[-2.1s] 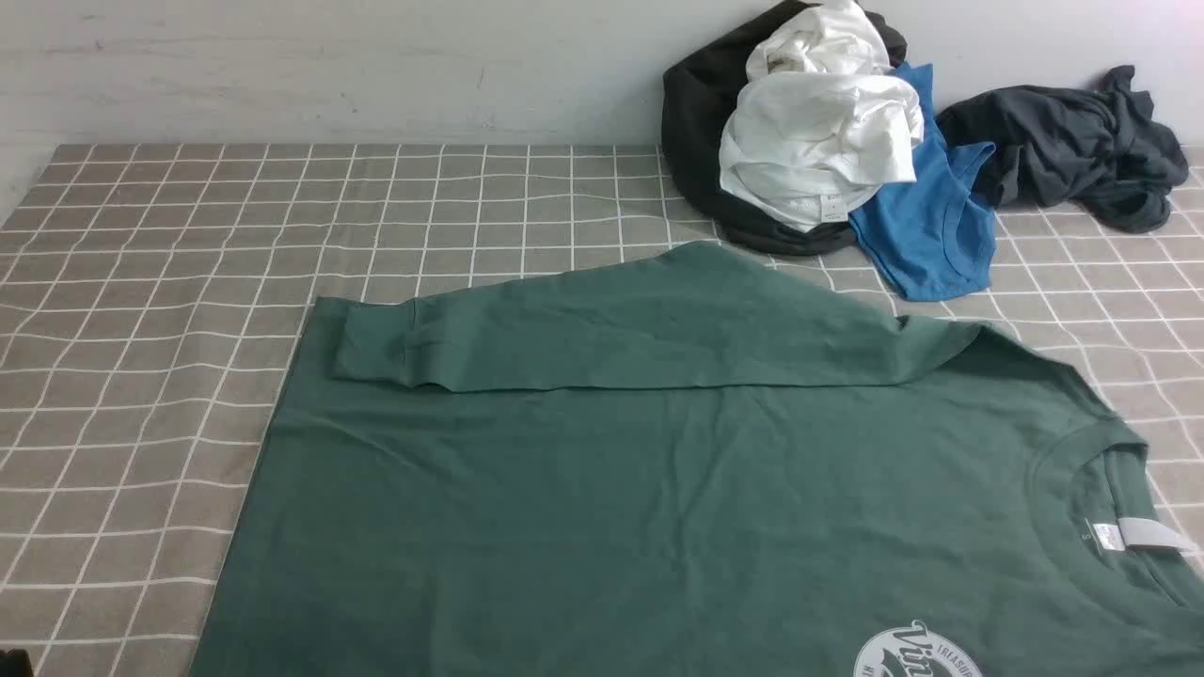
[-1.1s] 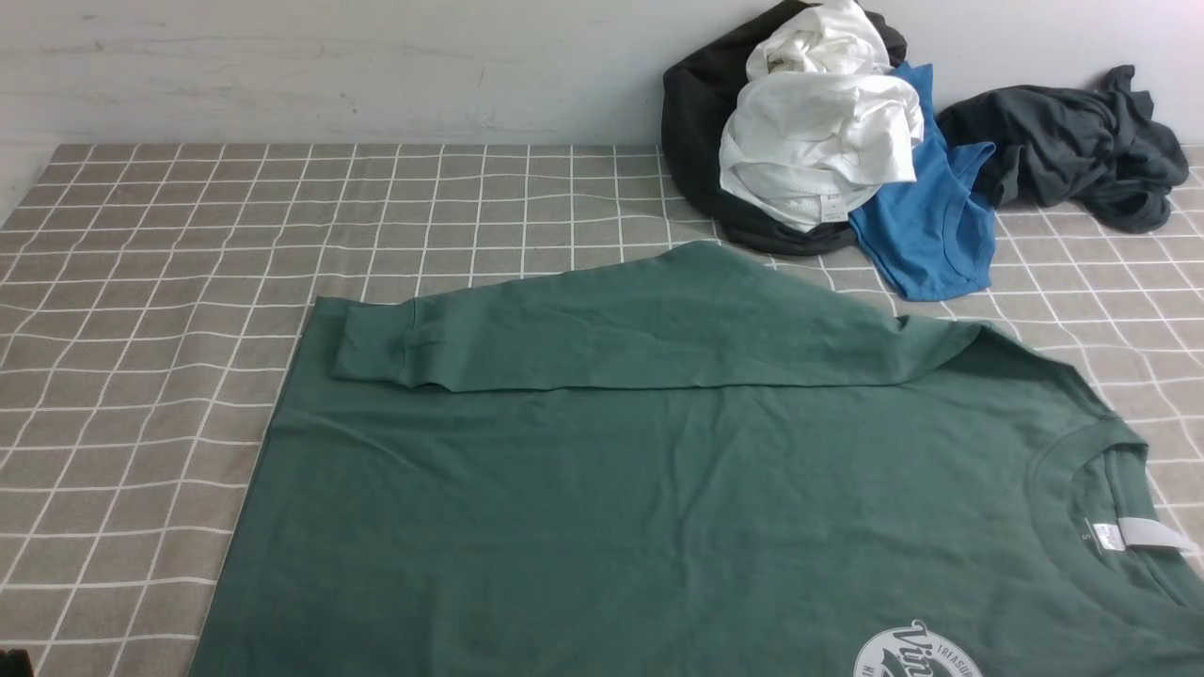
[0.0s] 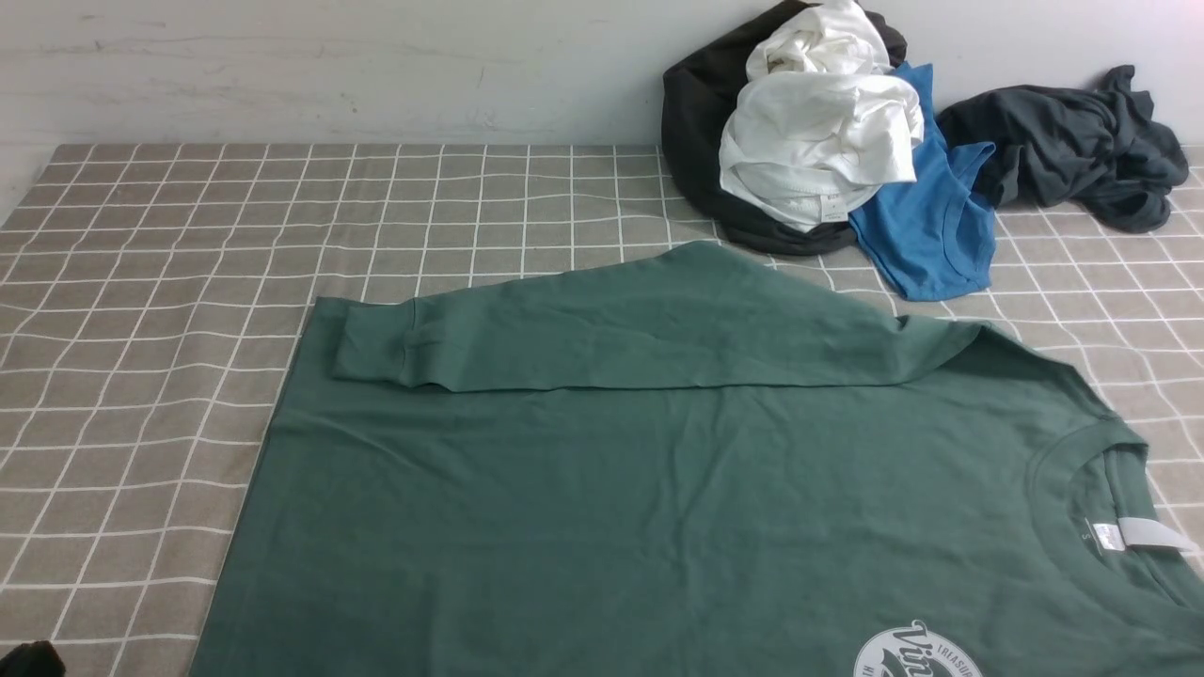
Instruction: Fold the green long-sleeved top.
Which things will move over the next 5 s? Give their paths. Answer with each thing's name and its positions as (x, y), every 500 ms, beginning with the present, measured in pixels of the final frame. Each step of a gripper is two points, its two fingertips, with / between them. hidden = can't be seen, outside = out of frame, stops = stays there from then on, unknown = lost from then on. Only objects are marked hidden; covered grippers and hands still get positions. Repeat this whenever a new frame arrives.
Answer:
robot's left gripper: (39, 670)/(39, 670) (70, 602)/(70, 602) (81, 535)/(81, 535) (154, 675)/outside outside outside outside (320, 449)/(323, 451) (280, 361)/(346, 390) (330, 329)/(392, 340) (364, 357)/(371, 358)
robot's right gripper: outside outside outside (1173, 486)/(1173, 486) outside (1090, 670)/(1090, 670) (1087, 657)/(1087, 657) (1091, 637)/(1091, 637) (1087, 553)/(1087, 553) (1003, 455)/(1003, 455) (997, 452)/(997, 452)

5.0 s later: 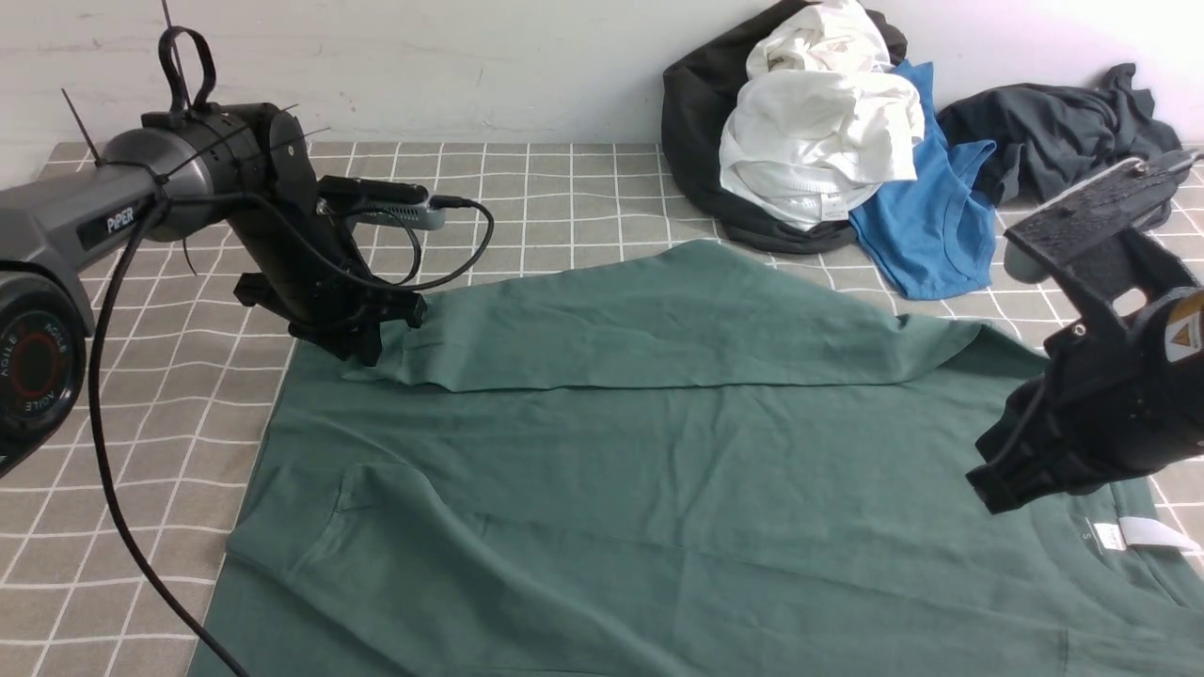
robot's left gripper: (363, 356)/(374, 358) (288, 376)/(289, 376) (204, 637)/(211, 638) (192, 636)/(269, 666) outside outside outside outside outside outside outside
robot's right gripper: (997, 453)/(997, 453) (1026, 471)/(1026, 471) (1017, 554)/(1017, 554) outside outside outside outside outside outside outside outside

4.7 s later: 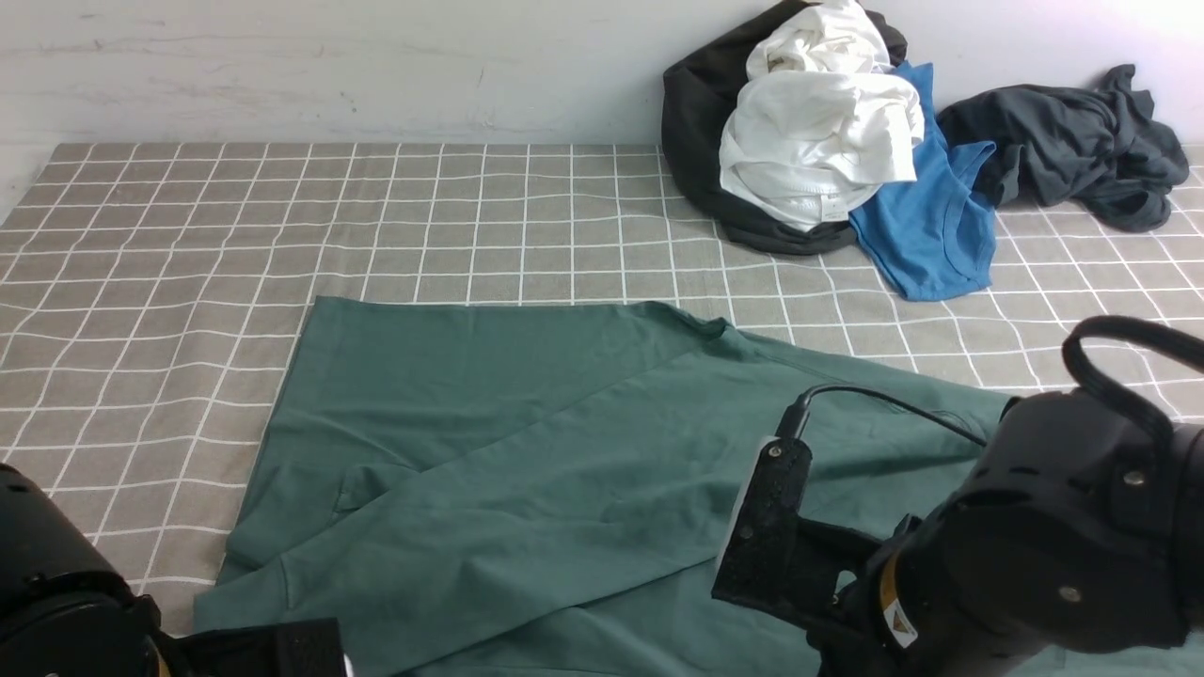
green long-sleeved top: (666, 527) (666, 527) (666, 527) (666, 527) (666, 527) (665, 526) (663, 523) (655, 473) (650, 425) stops
robot's left gripper: outside outside outside outside outside outside outside (277, 425)/(278, 428) (336, 276)/(338, 278) (336, 255)/(353, 272) (337, 301)/(363, 315)
robot's right gripper: outside outside outside outside outside outside outside (919, 442)/(922, 438) (850, 306)/(852, 303) (807, 301)/(833, 277) (720, 381)/(753, 359)

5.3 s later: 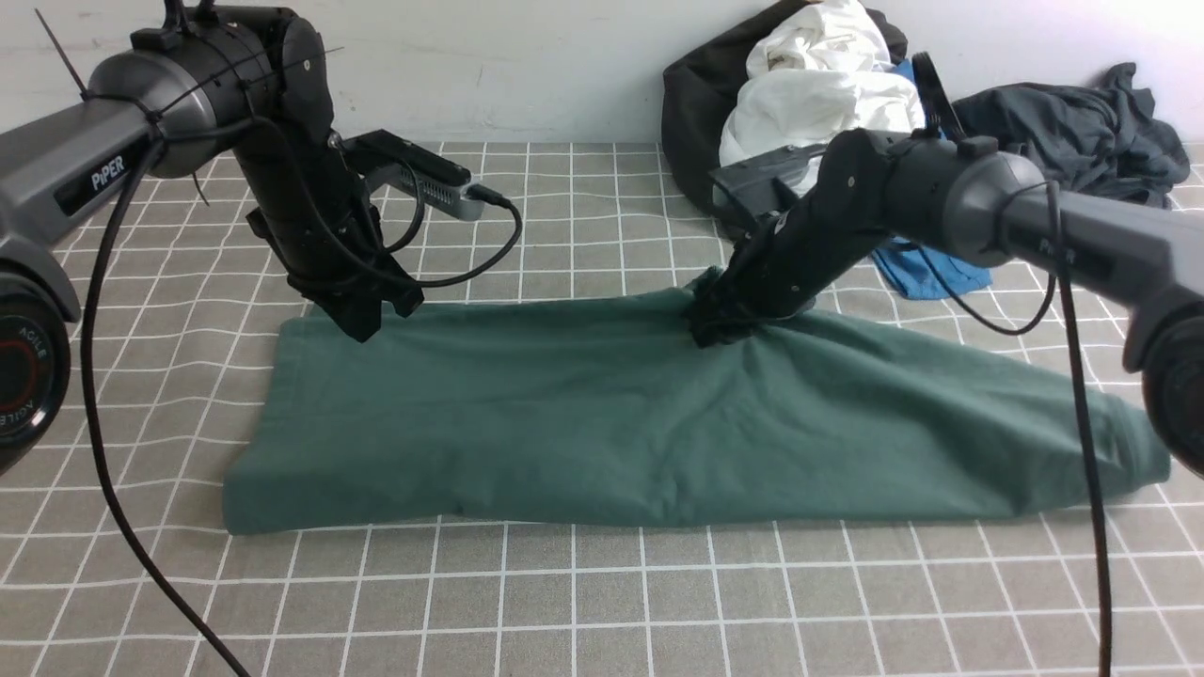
green long-sleeved top: (651, 416) (651, 414) (651, 414) (651, 414) (677, 404) (713, 391) (708, 405) (689, 421) stops
robot's left gripper: (364, 331)/(365, 331) (367, 337)/(367, 337) (422, 334)/(422, 334) (430, 334)/(430, 334) (399, 276)/(399, 276) (255, 66)/(255, 66) outside (41, 93)/(41, 93) outside outside outside
robot's right gripper: (701, 338)/(739, 320) (905, 256)/(952, 241) (1101, 442)/(1159, 438) (1079, 452)/(1151, 456) (1185, 365)/(1190, 364) (1084, 80)/(1089, 78) (566, 320)/(571, 318) (529, 318)/(589, 291) (611, 370)/(654, 345) (435, 460)/(474, 428) (706, 398)/(743, 361)

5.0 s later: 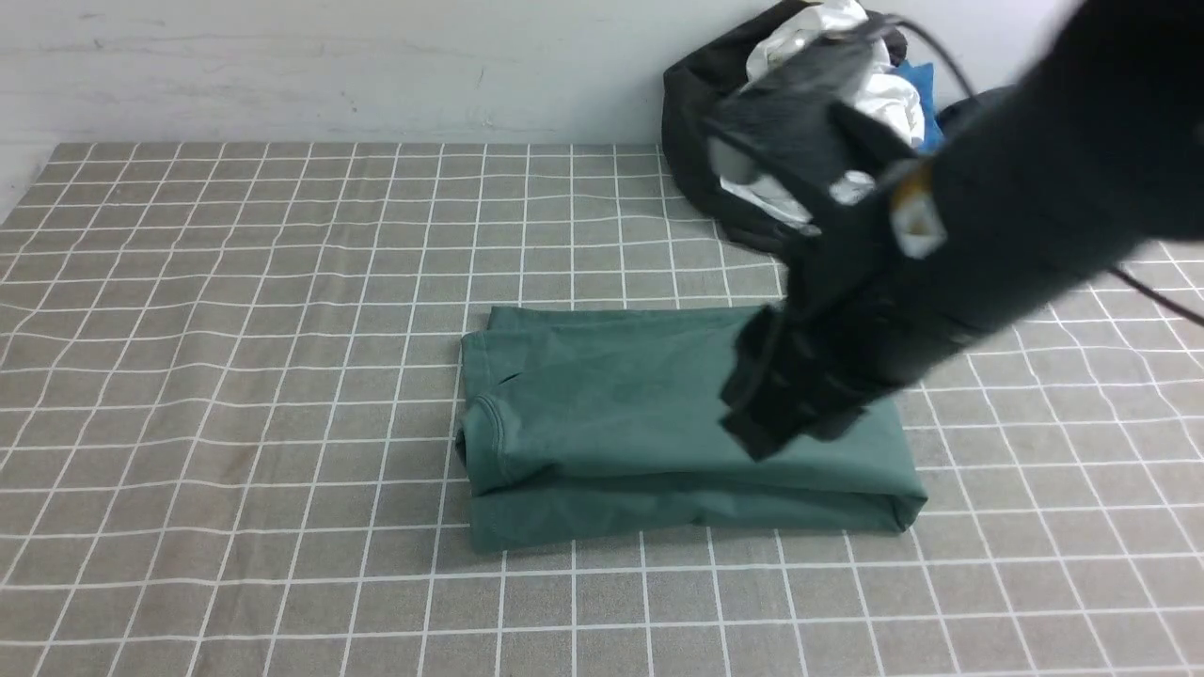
robot's left gripper: outside outside outside outside outside outside outside outside outside (0, 675)/(1, 675) (1, 675)/(1, 675)
robot's right gripper: (733, 402)/(768, 367) (1136, 390)/(1136, 390) outside outside outside outside stops

